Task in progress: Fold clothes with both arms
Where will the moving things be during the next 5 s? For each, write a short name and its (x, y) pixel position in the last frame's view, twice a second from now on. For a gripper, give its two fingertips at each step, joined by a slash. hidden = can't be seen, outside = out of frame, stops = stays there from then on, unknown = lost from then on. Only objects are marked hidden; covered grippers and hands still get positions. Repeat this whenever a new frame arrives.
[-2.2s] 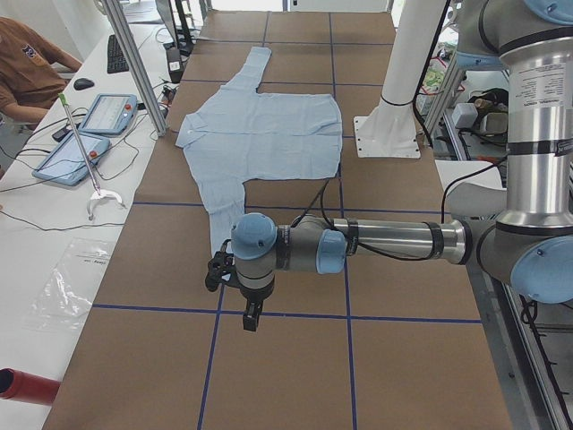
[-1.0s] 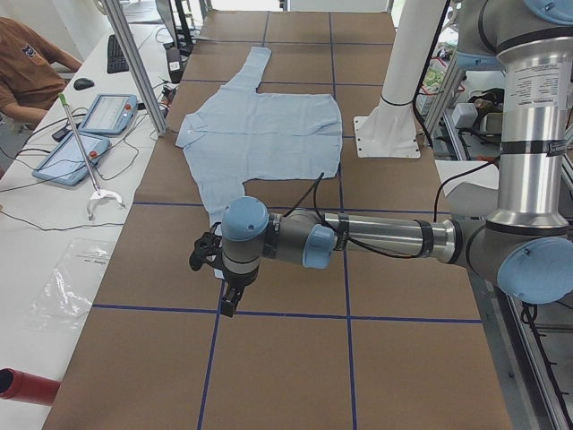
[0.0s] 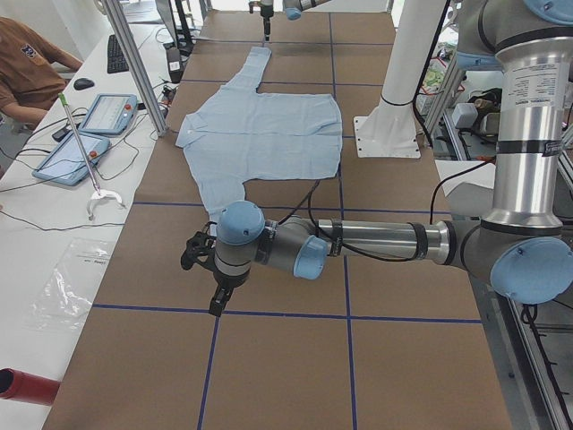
robot's right gripper: (268, 41)/(267, 34) (266, 50)/(265, 43) (268, 53)/(267, 48) (268, 53)/(268, 48) (265, 51)/(265, 49) (260, 46)/(260, 46) (245, 49)/(245, 49) (232, 61)/(232, 61) (234, 85)/(234, 85) (234, 113)/(234, 113) (239, 141)/(238, 138)

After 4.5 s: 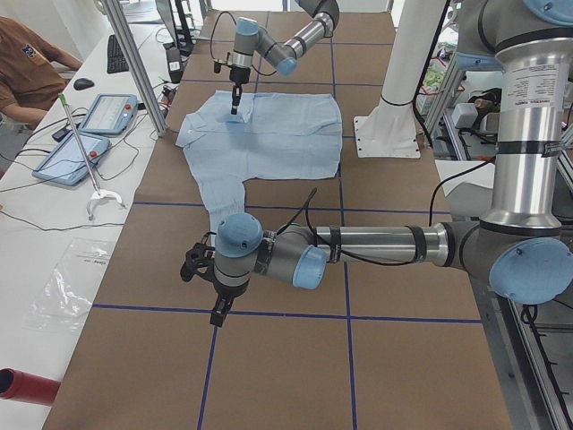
robot's left gripper: (220, 319)/(234, 287) (217, 316)/(232, 285) (215, 314)/(228, 283) (223, 299)/(230, 269) (231, 291)/(236, 264) (225, 284)/(232, 259) (224, 282)/(231, 260) (225, 284)/(230, 267) (226, 283)/(230, 271) (226, 277)/(228, 273) (225, 262)/(225, 262)
robot's right gripper: (234, 116)/(234, 116) (240, 143)/(239, 139) (244, 148)/(242, 137) (249, 124)/(248, 113) (253, 92)/(253, 81) (257, 75)/(256, 64) stops

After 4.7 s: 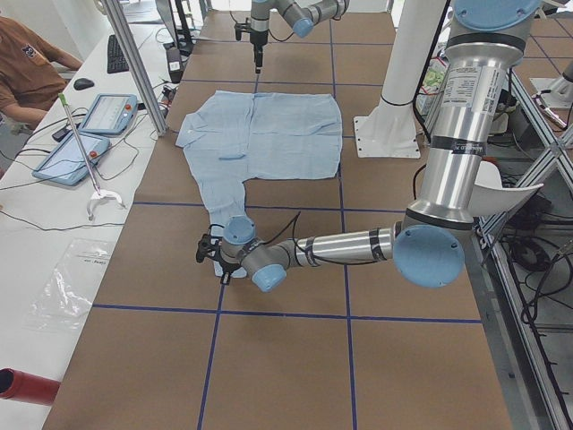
light blue shirt: (252, 154) (253, 150) (254, 145) (256, 141) (258, 136) stops
robot's left gripper: (227, 273)/(227, 273) (220, 251)/(221, 250) (205, 185)/(205, 185) (216, 116)/(216, 116) (220, 82)/(220, 82) (223, 81)/(223, 81) (233, 87)/(233, 86) (241, 95)/(241, 95) (245, 97)/(245, 96) (246, 99)/(245, 87) (242, 120)/(242, 101)
robot's right gripper: (258, 74)/(257, 63) (258, 68)/(257, 58) (267, 58)/(264, 48) (271, 53)/(269, 43) (272, 52)/(270, 42) (272, 52)/(271, 42) (272, 52)/(271, 42) (272, 52)/(271, 42) (270, 52)/(269, 42) (269, 53)/(268, 43) (273, 58)/(272, 49)

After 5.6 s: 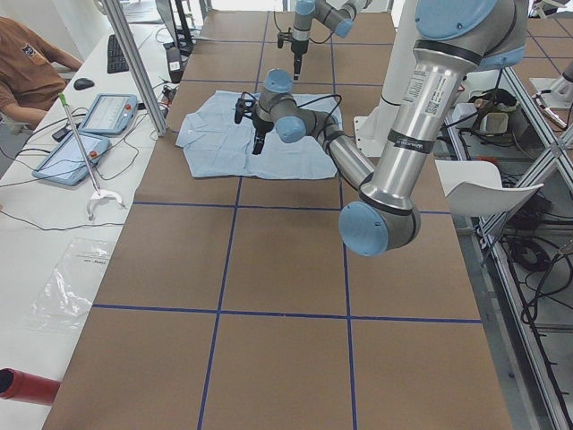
robot's left gripper: (253, 152)/(256, 133) (268, 161)/(273, 141) (269, 161)/(274, 141) (269, 161)/(274, 142) (269, 160)/(274, 141) (268, 159)/(273, 139) (267, 158)/(273, 139) (267, 159)/(272, 140) (266, 161)/(271, 142) (296, 164)/(296, 145) (326, 173)/(323, 158)
robot's right gripper: (295, 79)/(295, 69) (316, 91)/(315, 81) (326, 98)/(325, 89) (331, 101)/(331, 93) (332, 101)/(332, 95) (330, 100)/(330, 95) (329, 100)/(329, 95) (329, 98)/(329, 97) (327, 96)/(327, 96) (324, 91)/(324, 91) (321, 88)/(321, 88)

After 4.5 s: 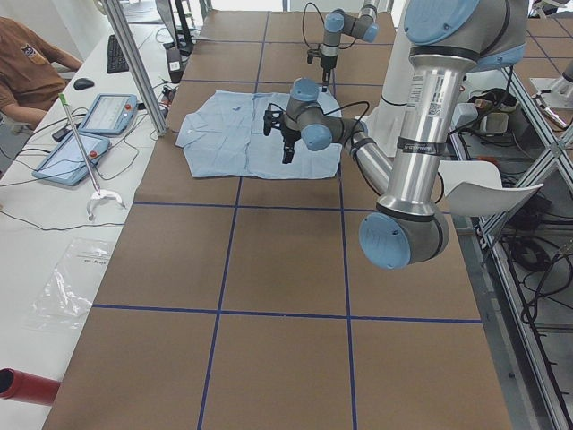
light blue shirt: (261, 136) (260, 136) (260, 135) (260, 135) (259, 135) (259, 135) (258, 134) (257, 133) (255, 133) (252, 133) (242, 133)
robot's left gripper: (300, 165)/(299, 146) (327, 173)/(324, 159) (329, 176)/(327, 164) (330, 178)/(327, 167) (330, 179)/(328, 169) (330, 174)/(329, 172) (328, 164)/(328, 164) (322, 161)/(322, 161) (322, 160)/(321, 160) (308, 151)/(308, 151) (277, 141)/(277, 141)
robot's right gripper: (324, 91)/(324, 91) (321, 88)/(321, 88) (321, 87)/(321, 87) (320, 87)/(320, 87) (320, 86)/(320, 86) (319, 86)/(319, 86) (317, 85)/(317, 85) (313, 80)/(313, 80) (309, 76)/(309, 76) (302, 72)/(302, 72) (279, 67)/(279, 67)

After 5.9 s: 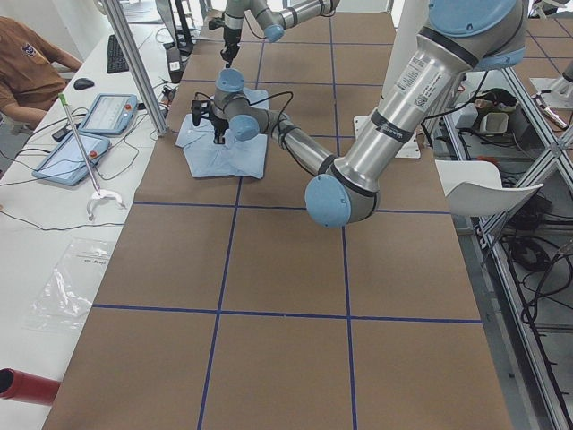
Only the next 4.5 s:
robot's left gripper: (219, 142)/(219, 141) (205, 153)/(205, 153) (201, 158)/(201, 157) (198, 160)/(198, 159) (194, 172)/(194, 154) (198, 167)/(197, 145) stops
robot's right gripper: (231, 69)/(231, 69) (226, 73)/(226, 73) (225, 76)/(225, 76) (224, 78)/(224, 78) (230, 80)/(234, 75) (252, 88)/(256, 81) (264, 98)/(266, 90) stops

